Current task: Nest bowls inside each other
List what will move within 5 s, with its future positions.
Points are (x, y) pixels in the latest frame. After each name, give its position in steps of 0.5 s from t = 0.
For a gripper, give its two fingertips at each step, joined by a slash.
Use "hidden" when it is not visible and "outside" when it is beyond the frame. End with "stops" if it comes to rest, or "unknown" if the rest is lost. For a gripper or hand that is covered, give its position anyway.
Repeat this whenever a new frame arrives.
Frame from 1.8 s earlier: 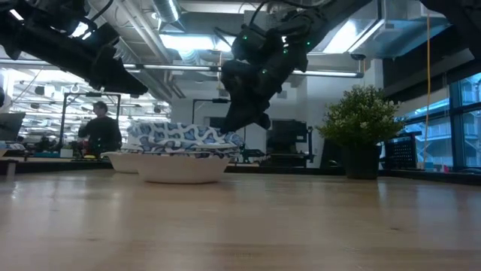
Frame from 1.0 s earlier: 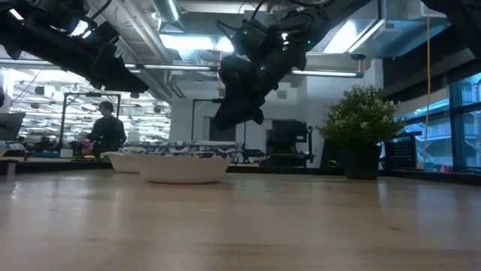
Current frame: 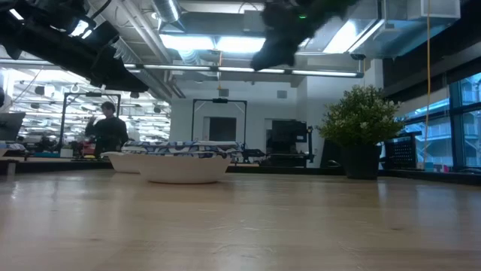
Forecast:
robot's left gripper: (145, 90)/(148, 89) (145, 90)/(148, 89) (146, 89)/(148, 88) (148, 82)/(151, 80) (148, 82)/(151, 80) (145, 87)/(148, 86) (140, 101)/(143, 102) (134, 106)/(138, 108) (135, 105)/(139, 107) (134, 104)/(142, 105) (138, 108)/(143, 106)
robot's right gripper: (250, 67)/(252, 71) (287, 62)/(287, 69) (313, 66)/(312, 74) (343, 59)/(341, 65) (342, 57)/(340, 63) (337, 72)/(338, 76) (337, 71)/(338, 75) (337, 72)/(338, 76) (338, 77)/(339, 81) stops

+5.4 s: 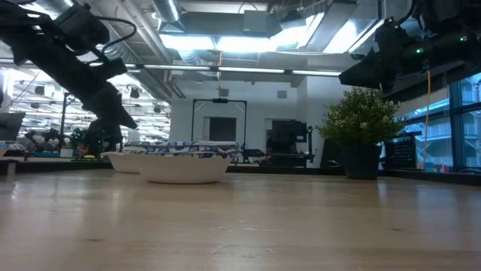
blue-patterned paper bowl: (140, 162) (140, 162) (140, 162) (140, 162) (140, 162) (140, 162) (133, 161) (125, 161) (144, 150) (163, 131) (176, 106)
robot's left gripper: (132, 123)/(136, 127) (133, 139)/(136, 143) (127, 145)/(130, 152) (127, 146)/(130, 153) (127, 151)/(130, 159) (128, 154)/(130, 159) (129, 155)/(130, 158) (133, 156)/(133, 156) (148, 140)/(148, 140) (165, 104)/(165, 104) (174, 76)/(174, 76)

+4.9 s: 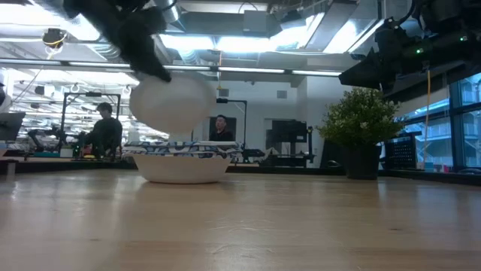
blue-patterned paper bowl: (183, 166) (183, 166) (178, 167) (174, 167) stops
blue-patterned paper bowl: (183, 159) (183, 159) (178, 158) (174, 157) (172, 157) stops
blue-patterned paper bowl: (173, 103) (187, 116) (192, 98) (191, 87) (177, 106) (170, 120) (167, 133) (167, 146) stops
robot's left gripper: (169, 80)/(169, 80) (179, 95)/(179, 95) (184, 72)/(184, 72) (174, 53)/(174, 53) (154, 82)/(154, 82) (150, 84)/(148, 81) (150, 89)/(140, 81) (79, 52)/(58, 40) (35, 81)/(7, 72) outside (42, 128)/(14, 127)

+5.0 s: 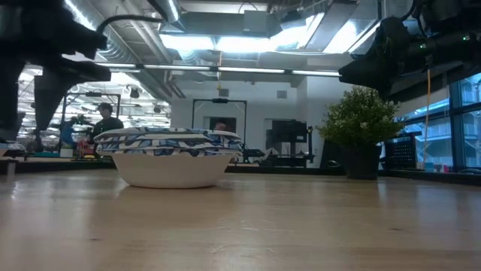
blue-patterned paper bowl: (2, 152) (2, 152) (2, 152) (2, 152) (2, 152) (2, 152) (10, 134) (22, 103) (94, 59) (189, 26) (160, 78)
robot's left gripper: (42, 128)/(14, 127) (43, 128)/(12, 127) (39, 128)/(4, 126) (41, 128)/(0, 126) (33, 140)/outside (24, 160)/outside outside (34, 122)/(34, 122) (96, 77)/(96, 76) (177, 45)/(177, 45) (150, 93)/(150, 93)

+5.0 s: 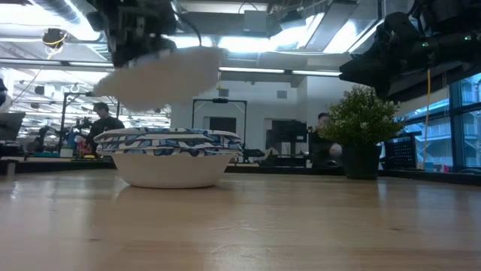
blue-patterned paper bowl: (170, 167) (165, 165) (159, 163) (155, 163) stops
blue-patterned paper bowl: (169, 157) (164, 155) (159, 153) (155, 153) stops
blue-patterned paper bowl: (168, 149) (163, 147) (158, 146) (154, 146) stops
blue-patterned paper bowl: (160, 78) (158, 100) (155, 122) (153, 138) stops
robot's left gripper: (150, 93)/(150, 93) (148, 129)/(148, 129) (148, 139)/(148, 136) (151, 146)/(151, 138) (181, 102)/(181, 92) (167, 24)/(167, 16) (145, 14)/(139, 4) (122, 35)/(119, 28) (122, 54)/(120, 47) (122, 56)/(121, 50) (117, 65)/(120, 62)
robot's right gripper: (339, 70)/(338, 77) (339, 70)/(338, 77) (339, 70)/(338, 77) (339, 70)/(338, 77) (339, 70)/(338, 77) (341, 59)/(340, 65) (359, 27)/(356, 35) (359, 38)/(356, 44) (357, 51)/(355, 57) (355, 54)/(354, 60) (354, 65)/(354, 69)

